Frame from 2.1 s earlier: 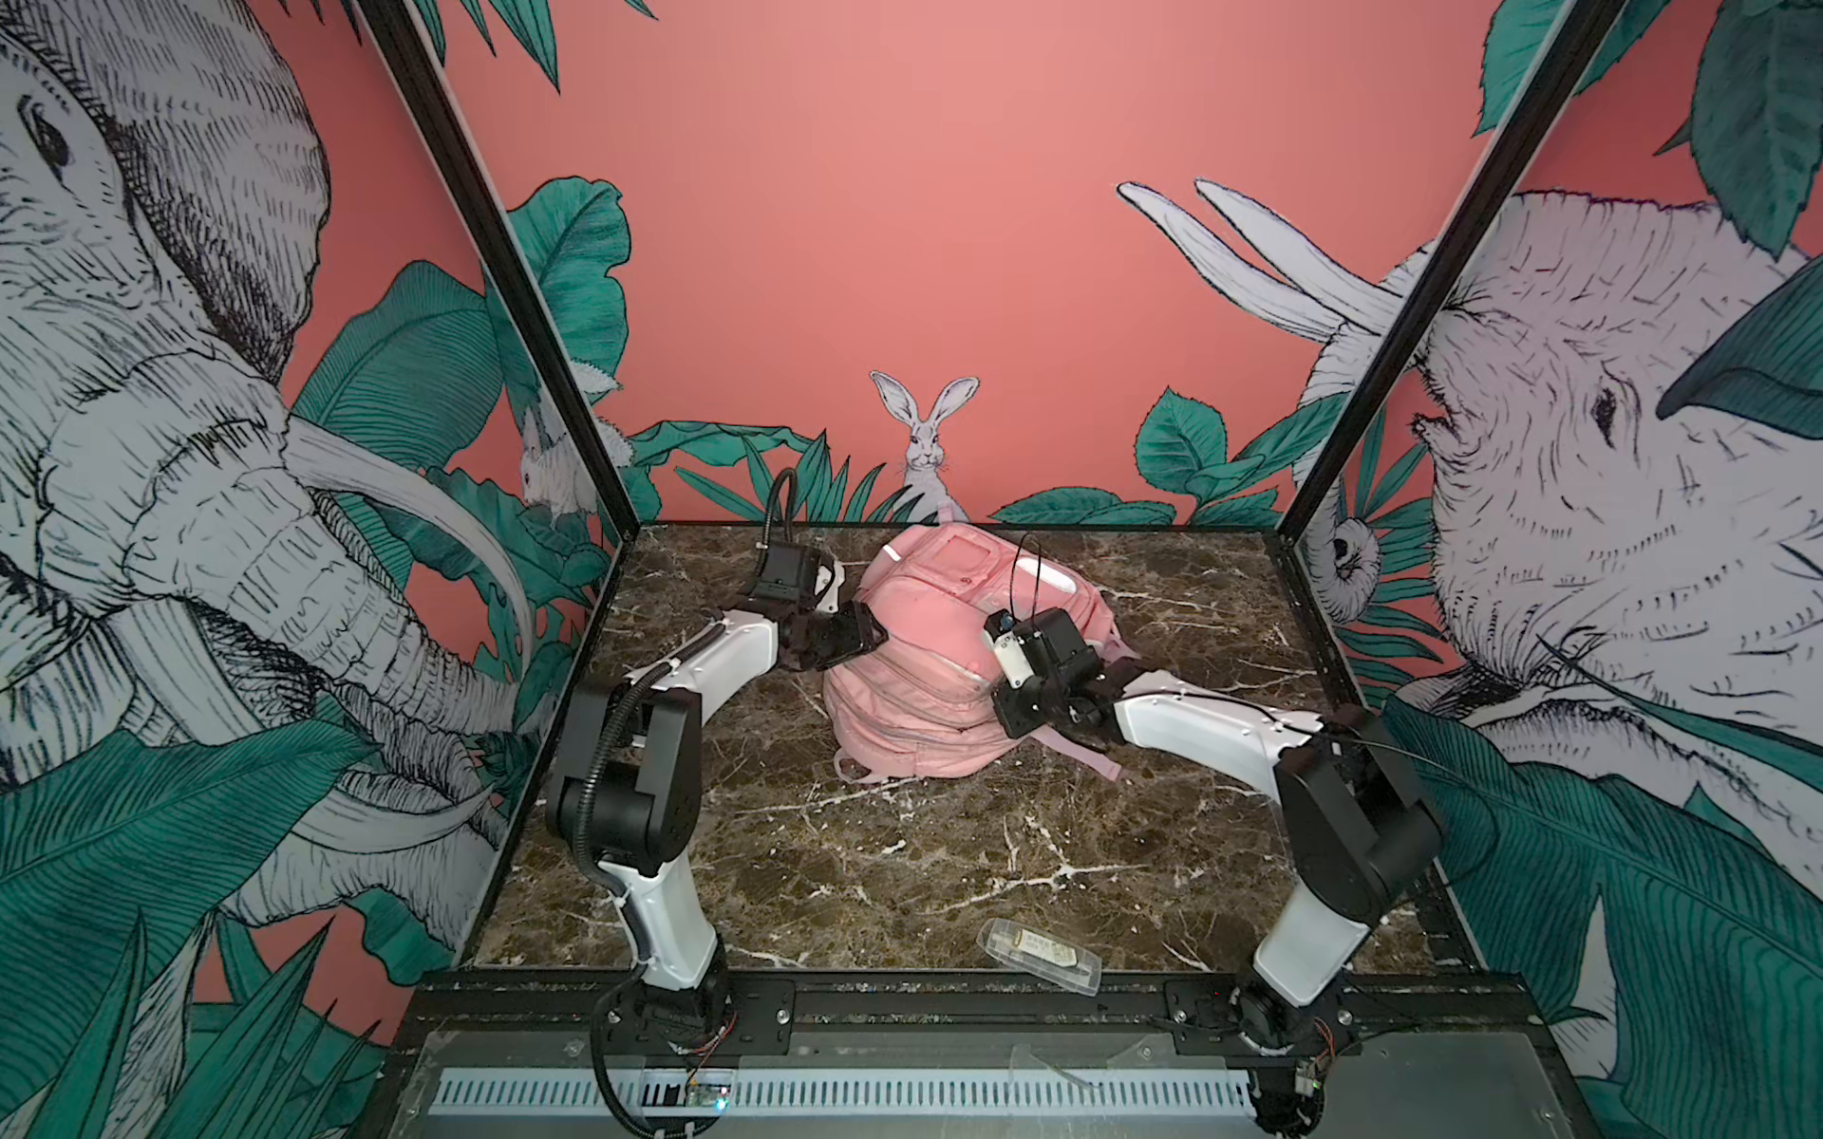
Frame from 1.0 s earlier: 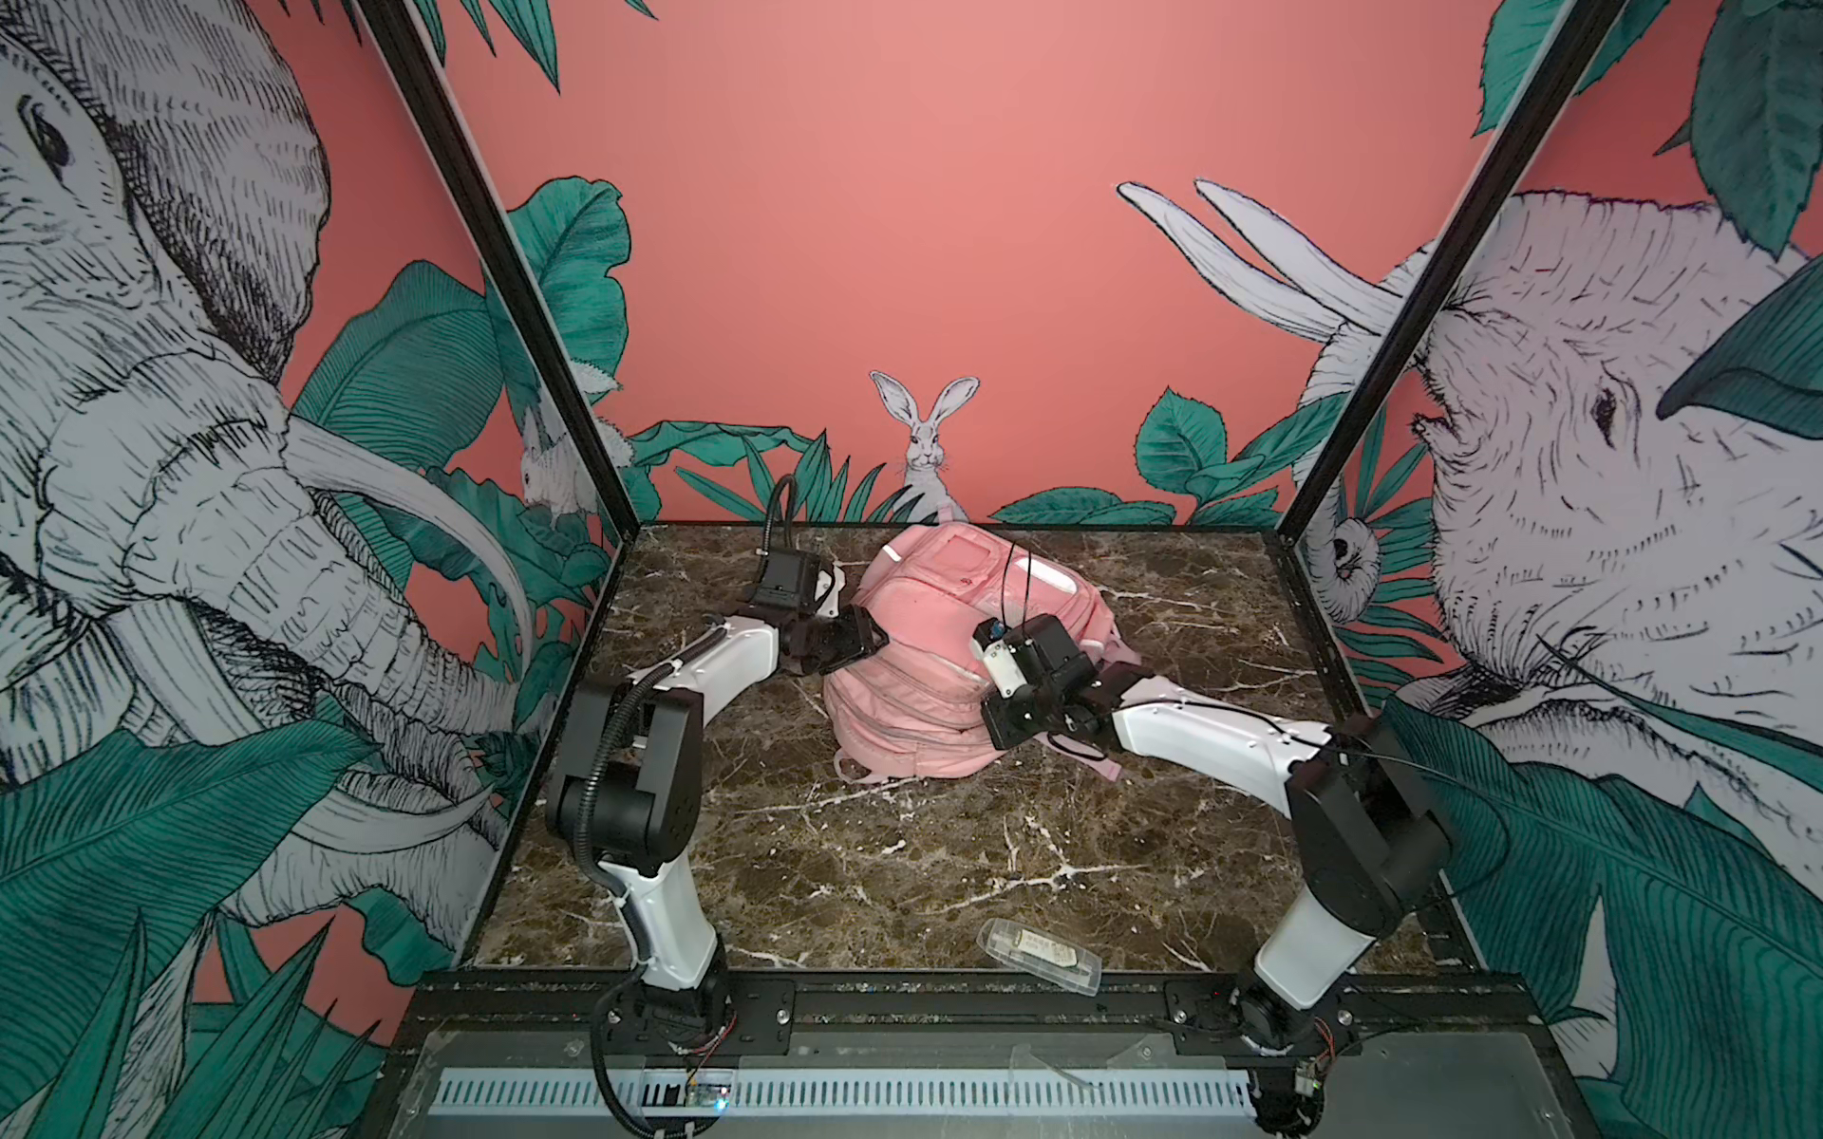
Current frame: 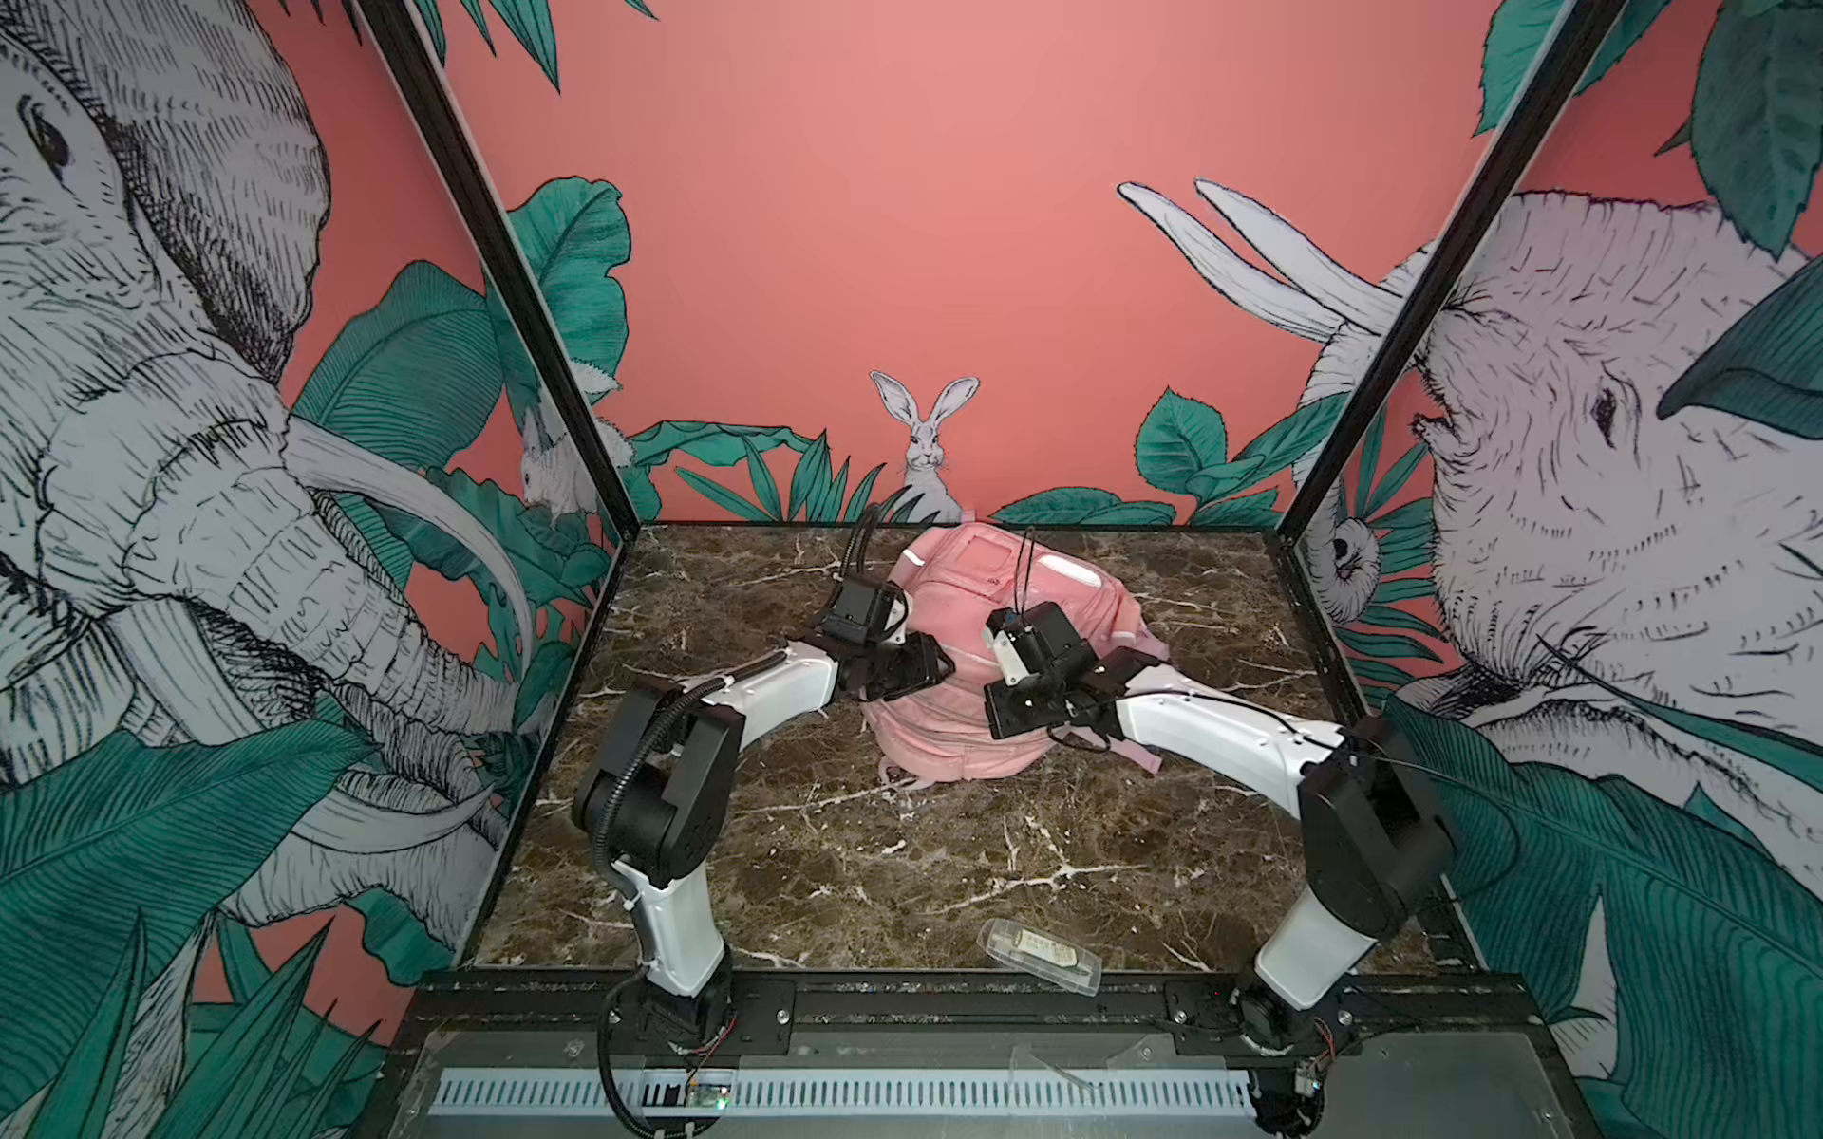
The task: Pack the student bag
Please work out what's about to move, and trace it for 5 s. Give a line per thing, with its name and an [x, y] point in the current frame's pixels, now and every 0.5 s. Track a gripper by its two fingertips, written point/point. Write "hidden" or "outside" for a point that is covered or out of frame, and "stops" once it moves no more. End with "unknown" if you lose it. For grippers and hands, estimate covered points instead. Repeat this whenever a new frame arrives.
pink backpack: [997, 649] [1011, 652] [1026, 654] [1018, 657] [1004, 660] [991, 663] [988, 657] [991, 662] [989, 663] [1007, 654] [1036, 641]
robot's left gripper: [932, 678]/[958, 669] [955, 661]/[993, 657] [918, 606]/[953, 603] [957, 608]/[959, 608] [956, 609]/[958, 608] [928, 629]/[929, 629] [921, 661]/[926, 659] [928, 653]/[934, 650] [922, 643]/[928, 640] [960, 659]/[969, 656] [1002, 664]/[1017, 658]
robot's right gripper: [986, 710]/[988, 709] [1047, 711]/[1050, 711] [1046, 714]/[1049, 714] [1040, 714]/[1042, 714] [967, 698]/[970, 698] [975, 692]/[977, 692] [994, 696]/[997, 695] [967, 729]/[970, 728] [925, 712]/[927, 712] [996, 697]/[998, 697] [1010, 709]/[1012, 709]

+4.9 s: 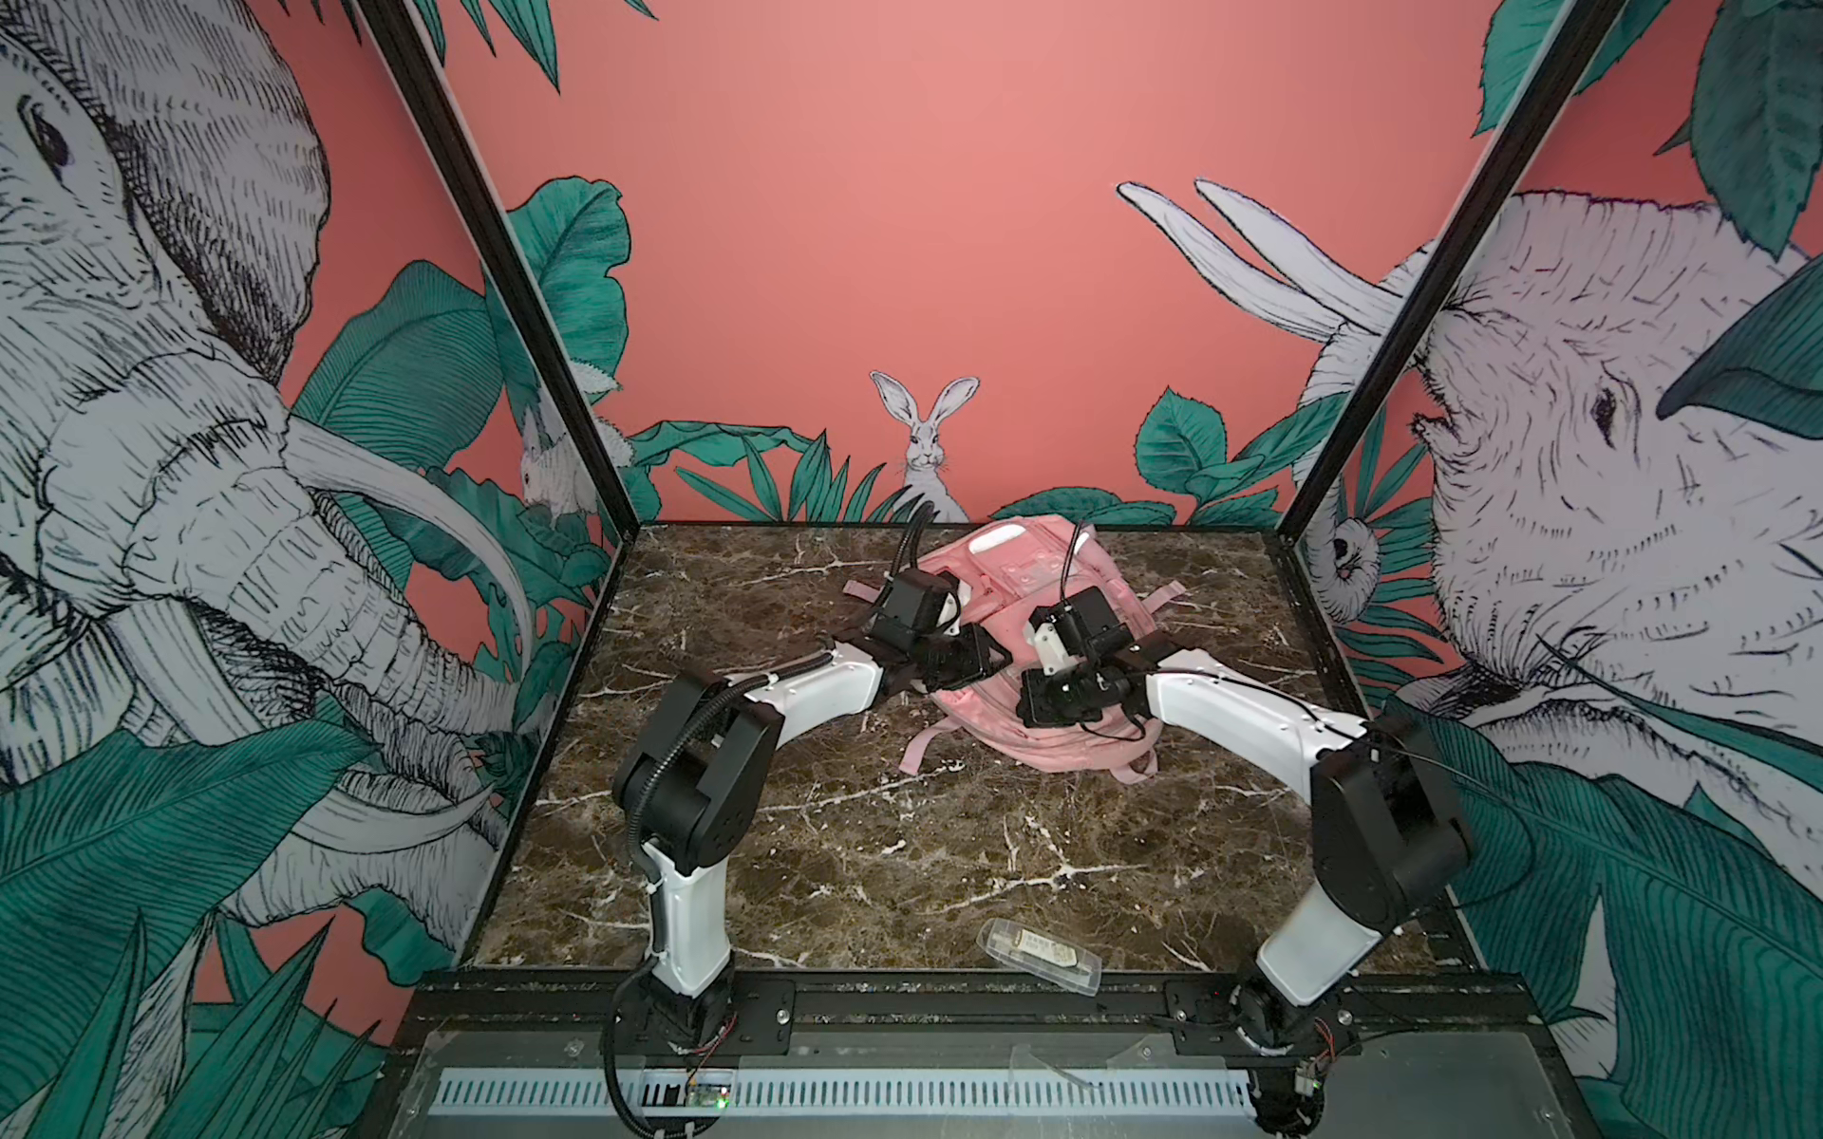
pink backpack: [1037, 641] [1031, 641] [1032, 644] [1036, 646] [1037, 646] [1028, 644] [994, 639] stops
robot's left gripper: [1001, 665]/[1016, 659] [992, 662]/[1009, 657] [924, 631]/[948, 624] [930, 657]/[955, 648] [949, 653]/[951, 652] [936, 646]/[937, 645] [890, 615]/[896, 611] [877, 642]/[899, 629] [877, 637]/[912, 623] [894, 659]/[930, 648] [896, 662]/[932, 651]
robot's right gripper: [1016, 712]/[1018, 712] [988, 702]/[990, 702] [1012, 699]/[1013, 699] [1032, 706]/[1034, 706] [1011, 716]/[1013, 717] [971, 697]/[990, 699] [1006, 720]/[1039, 718] [1028, 776]/[1068, 761] [1021, 848]/[1058, 815] [1011, 950]/[1042, 902] [1031, 972]/[1062, 926]

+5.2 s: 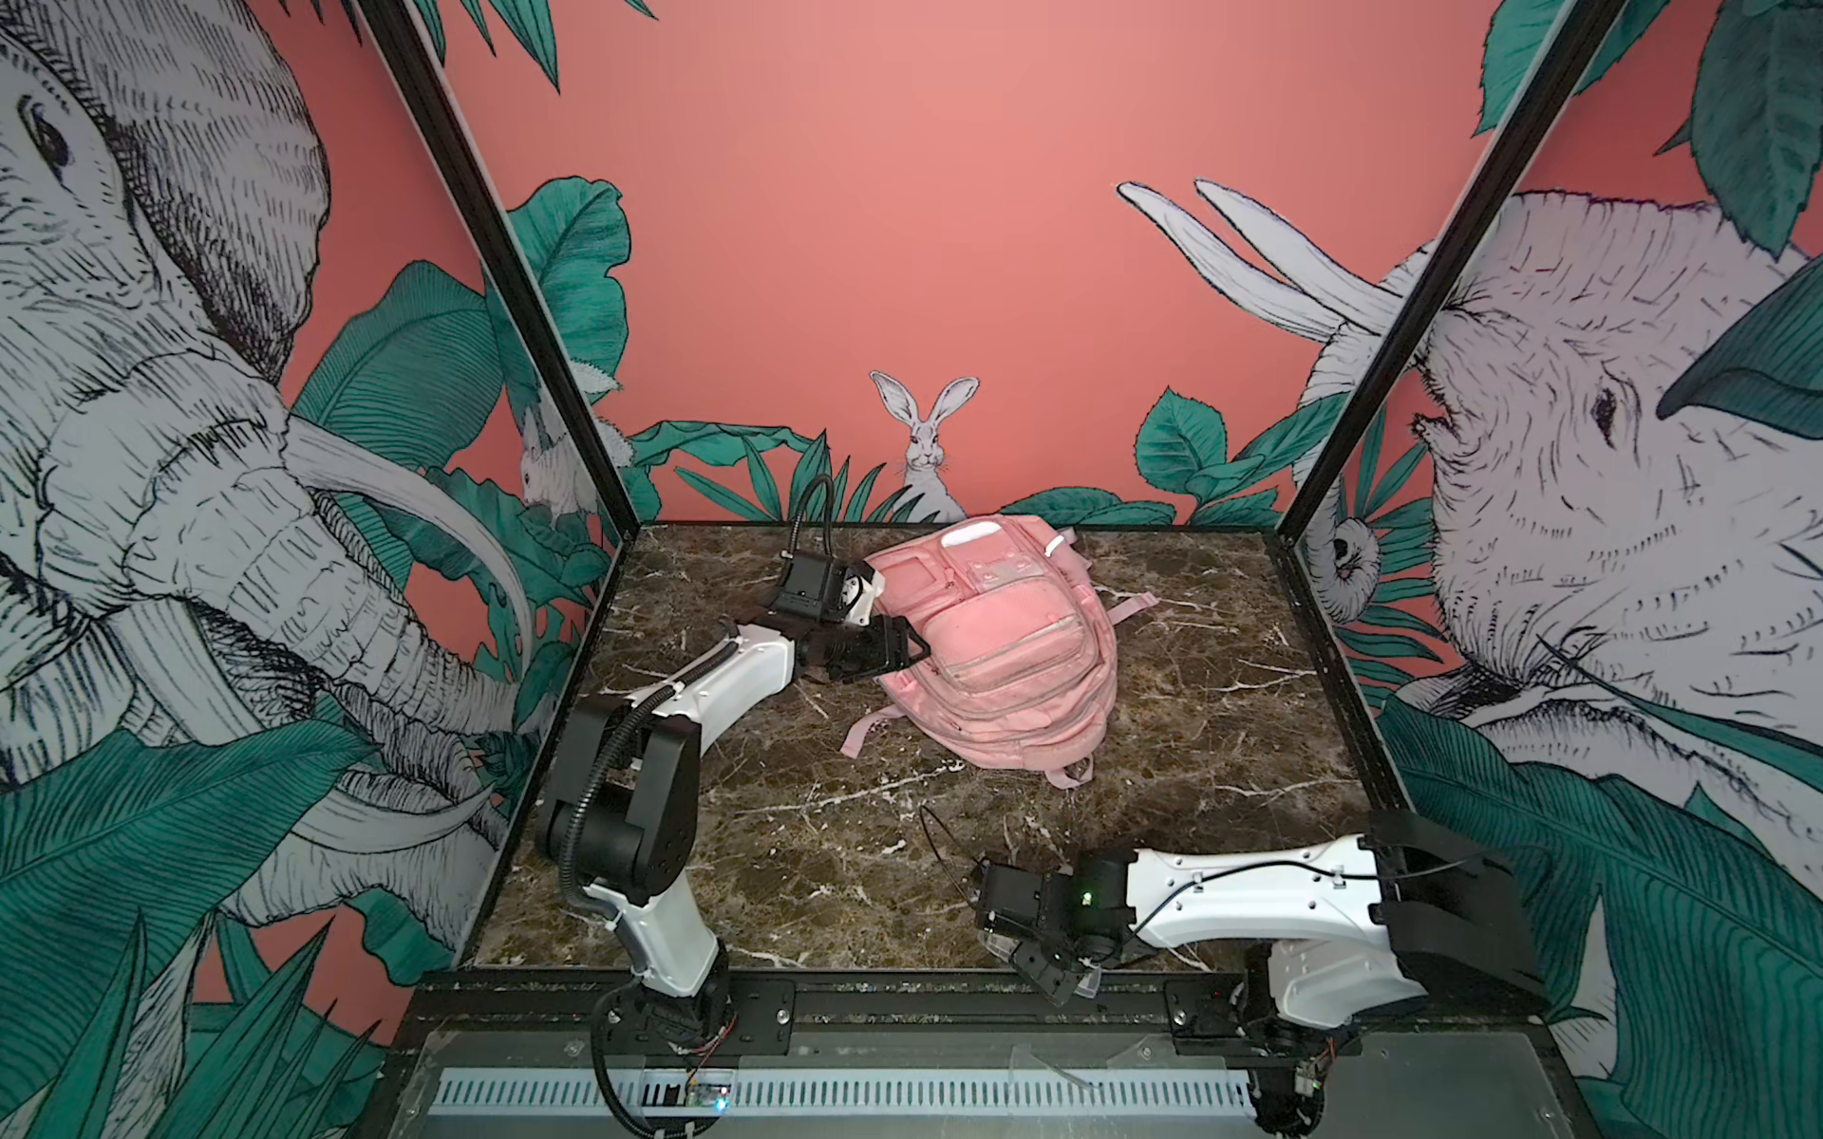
small clear plastic case: [1043, 957] [1010, 924] [961, 865] [954, 857] stops
robot's left gripper: [895, 661]/[930, 650] [885, 667]/[920, 655] [878, 672]/[914, 660] [865, 718]/[905, 706] [890, 770]/[935, 759] [913, 817]/[961, 808] [916, 842]/[964, 831] [937, 818]/[983, 809] [945, 822]/[992, 831] stops
robot's right gripper: [1034, 975]/[1061, 937] [1015, 949]/[1036, 921] [947, 862]/[971, 842] [940, 861]/[973, 837] [962, 866]/[1000, 840] [984, 850]/[1023, 830] [992, 856]/[1030, 839] [1011, 854]/[1050, 839] [1029, 869]/[1067, 856] stops

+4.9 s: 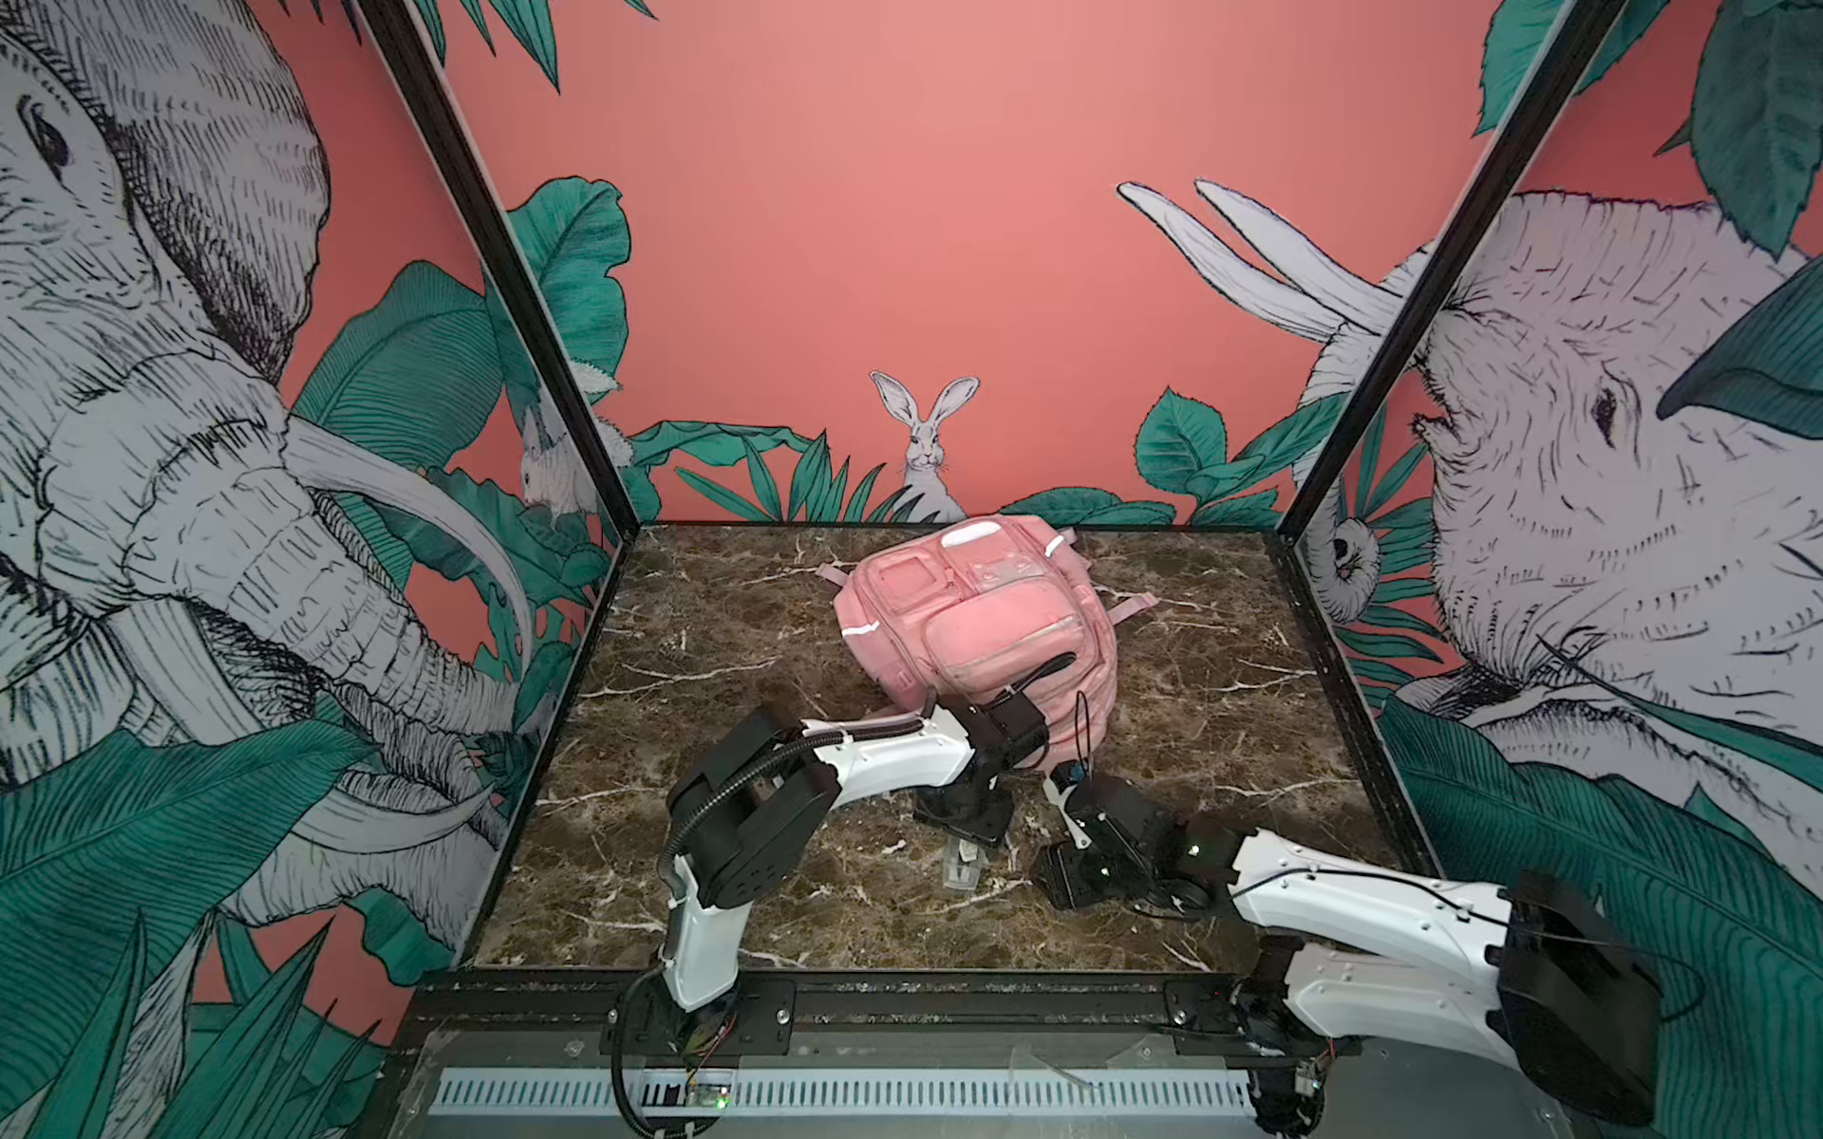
small clear plastic case: [966, 849] [966, 847] [962, 823] [963, 785] [980, 783] [983, 775] [980, 769] [1068, 707] [1096, 692] stops
robot's left gripper: [945, 825]/[990, 842] [959, 817]/[996, 828] [955, 815]/[987, 822] [962, 756]/[992, 754] [977, 750]/[1004, 746] [978, 742]/[1005, 737] [953, 727]/[996, 719] [946, 628]/[985, 632] [1005, 639]/[1035, 661] [1006, 657]/[1028, 682] [1015, 666]/[1018, 669]
robot's right gripper: [1033, 874]/[1071, 862] [1030, 880]/[1067, 868] [1024, 880]/[1061, 868] [979, 840]/[1016, 828] [965, 782]/[996, 781] [976, 767]/[984, 767] [976, 758]/[984, 758] [1058, 711]/[1065, 715] [1096, 705]/[1101, 712] stops

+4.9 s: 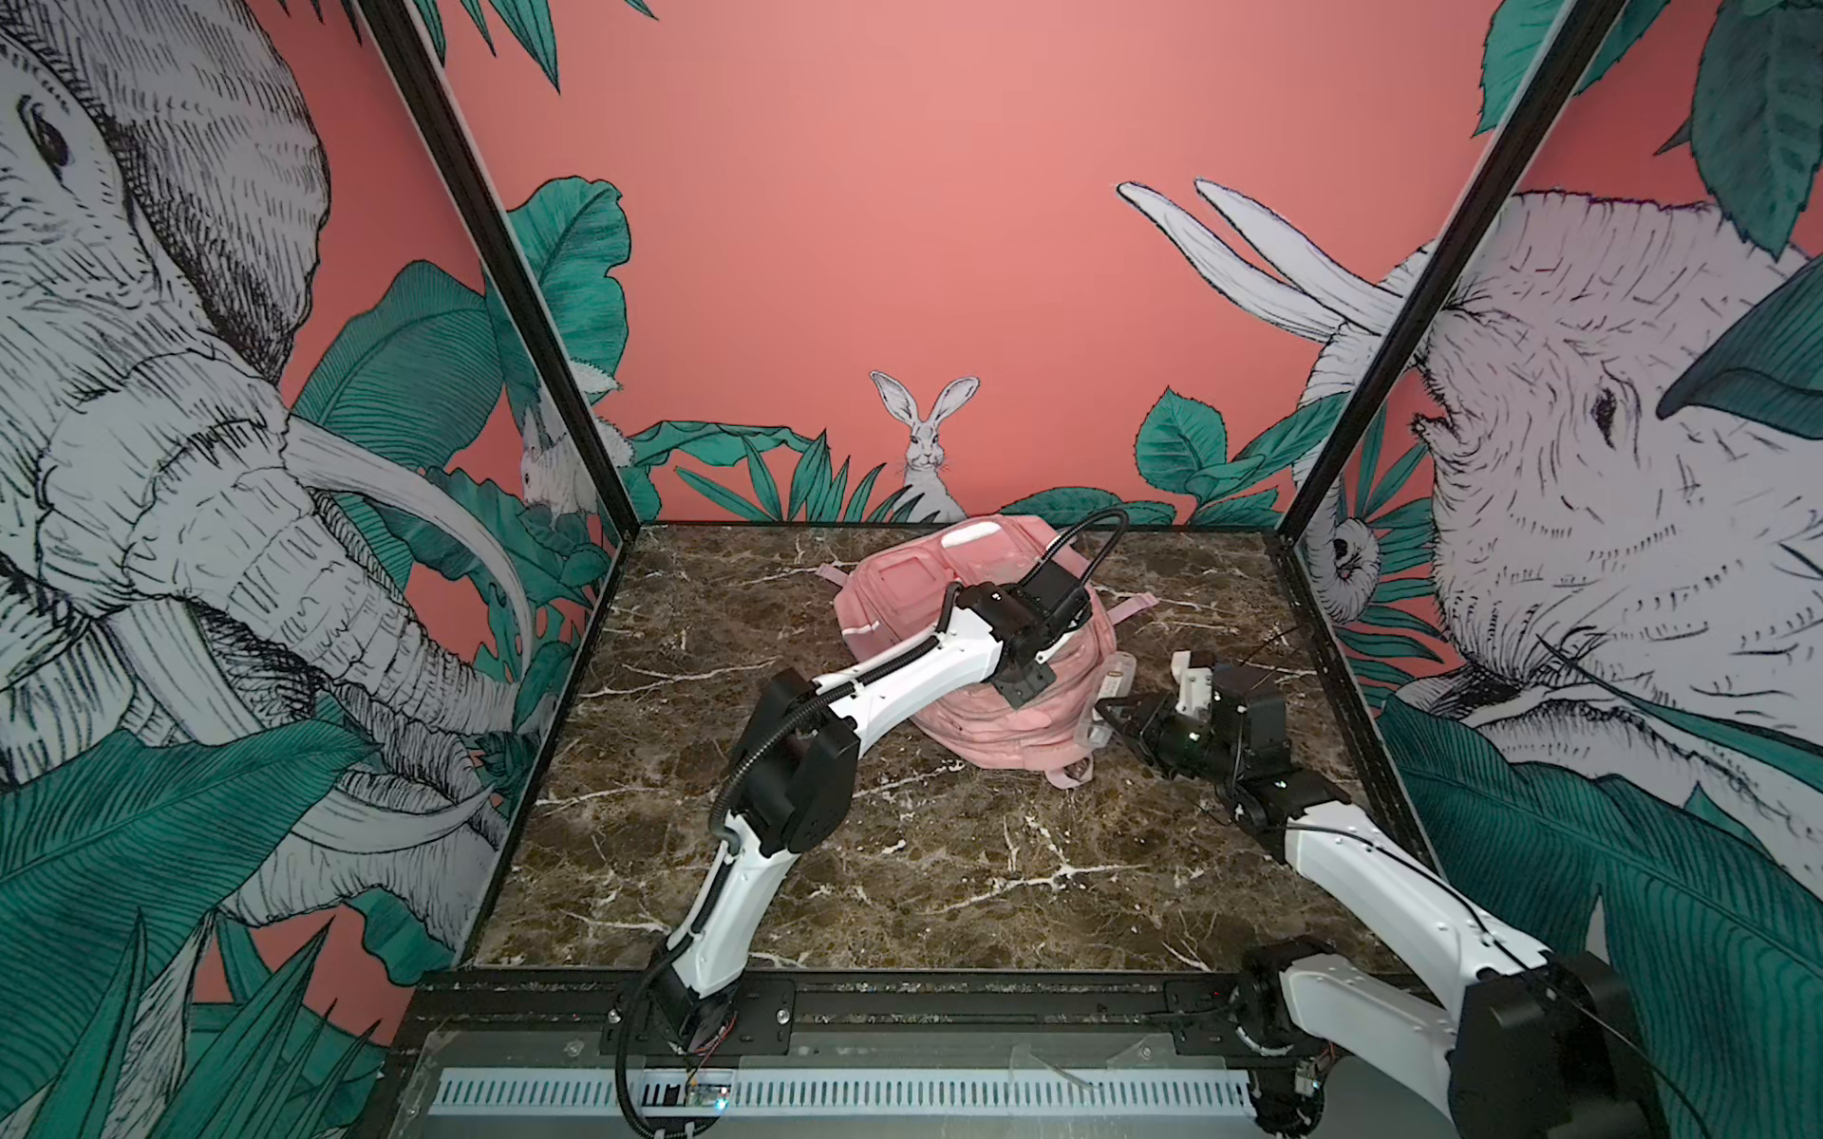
small clear plastic case: [1108, 698] [1086, 682] [1052, 653] hidden hidden hidden hidden hidden hidden hidden hidden
robot's left gripper: [1014, 665]/[1017, 670] [1021, 630]/[1023, 631] [1021, 616]/[1023, 617] [1028, 622]/[1030, 622] [1022, 622]/[1024, 623] [1022, 622]/[1024, 623] [995, 650]/[1026, 663] [892, 622]/[926, 621] [931, 635]/[955, 629] [946, 641]/[957, 637] [986, 650]/[995, 646]
robot's right gripper: [1098, 706]/[1102, 712] [1084, 698]/[1088, 705] [1035, 638]/[1038, 645] [1019, 629]/[1021, 638] [1005, 614]/[1013, 645] [1027, 642]/[1044, 673] [1066, 668]/[1088, 690] [1008, 678]/[1031, 689] [972, 672]/[997, 680] [995, 667]/[1020, 677] [987, 696]/[1013, 704]

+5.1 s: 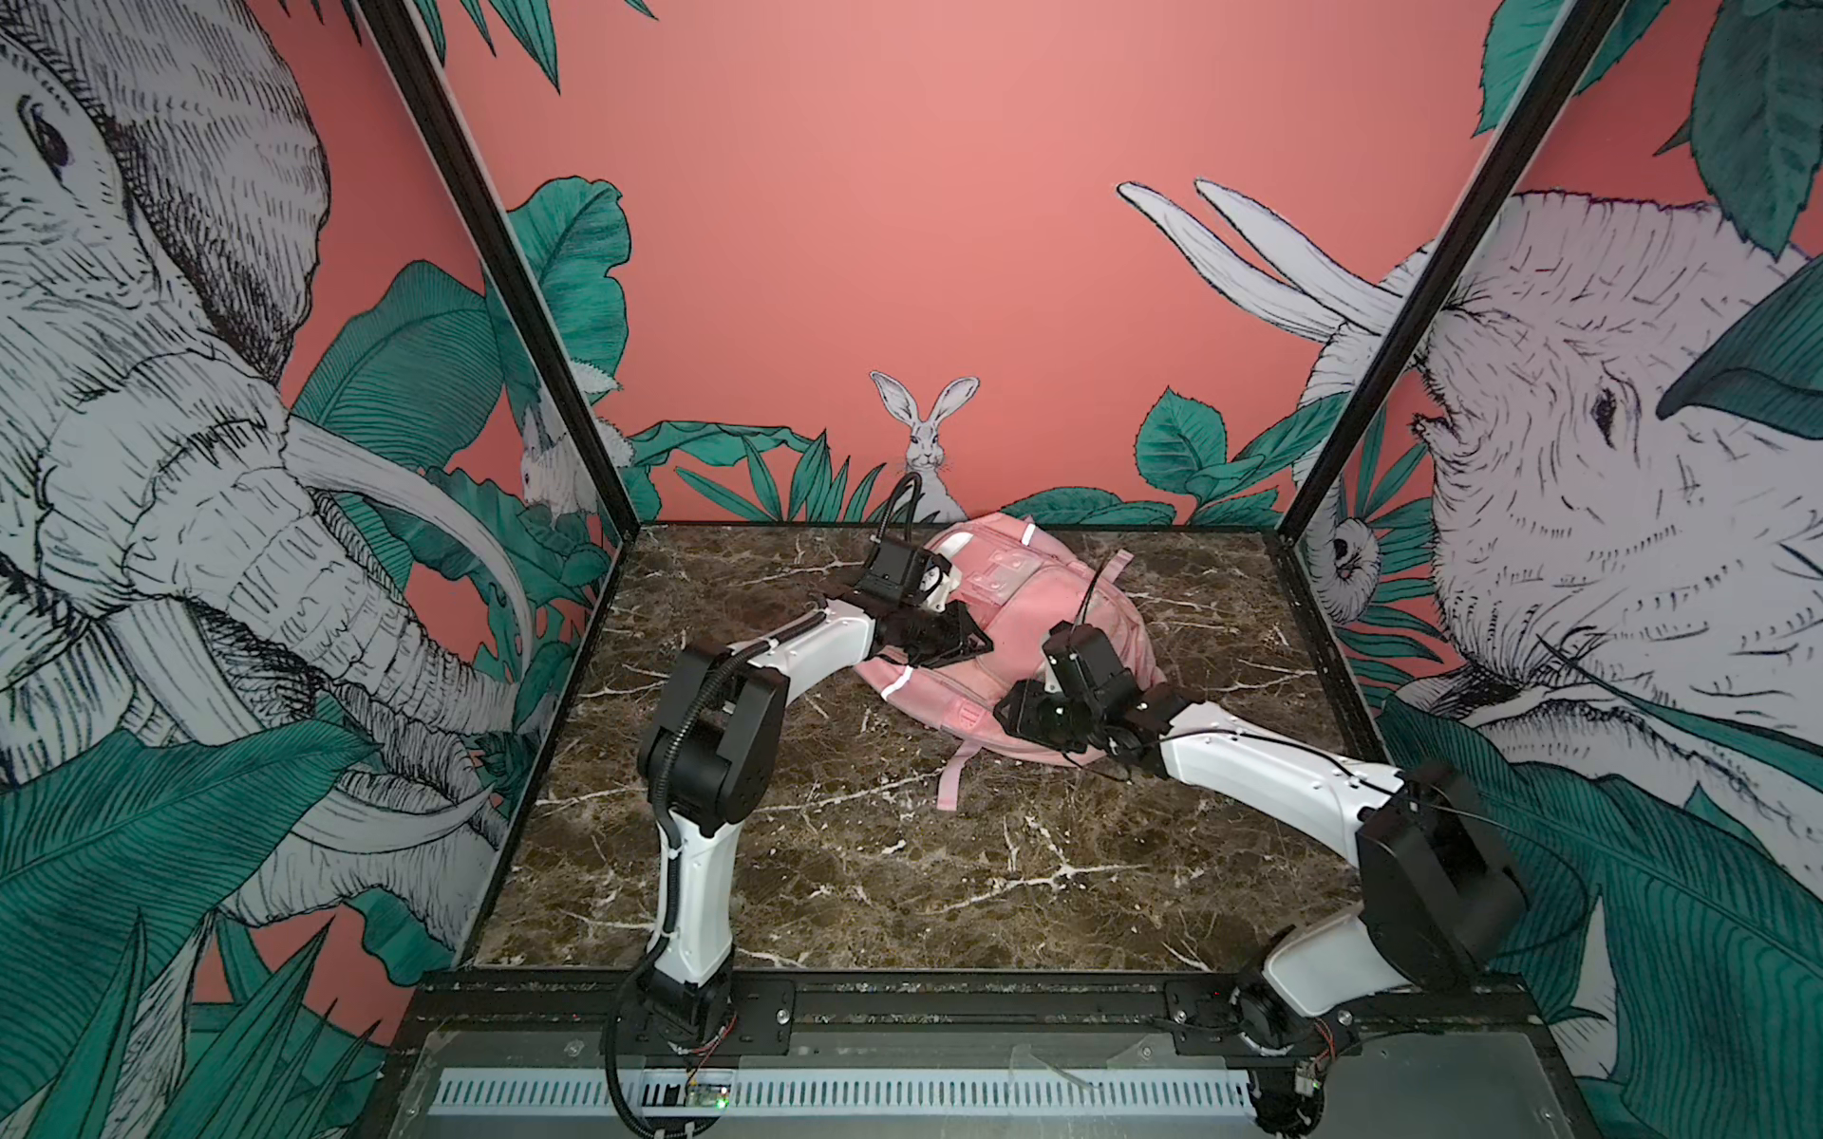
pink backpack: [1008, 638] [1023, 638] [1034, 646] [1036, 646] [1037, 646] [1037, 646] [1037, 646] [1037, 646] [1038, 649] stops
robot's left gripper: [989, 650]/[998, 646] [1003, 655]/[1013, 651] [1020, 666]/[1031, 662] [1025, 671]/[1036, 667] [1025, 671]/[1037, 667] [1025, 670]/[1037, 666] [1025, 670]/[1037, 666] [1026, 671]/[1038, 667] [1026, 672]/[1038, 667] [1020, 664]/[1032, 659] [1013, 662]/[1033, 655]
robot's right gripper: [995, 710]/[1020, 719] [1001, 710]/[1024, 721] [1018, 706]/[1040, 717] [1046, 715]/[1066, 727] [1045, 700]/[1062, 714] [1041, 699]/[1054, 712] [1042, 708]/[1052, 720] [1038, 705]/[1049, 716] [1034, 711]/[1038, 715] [1063, 726]/[1065, 729] [1063, 739]/[1066, 740]

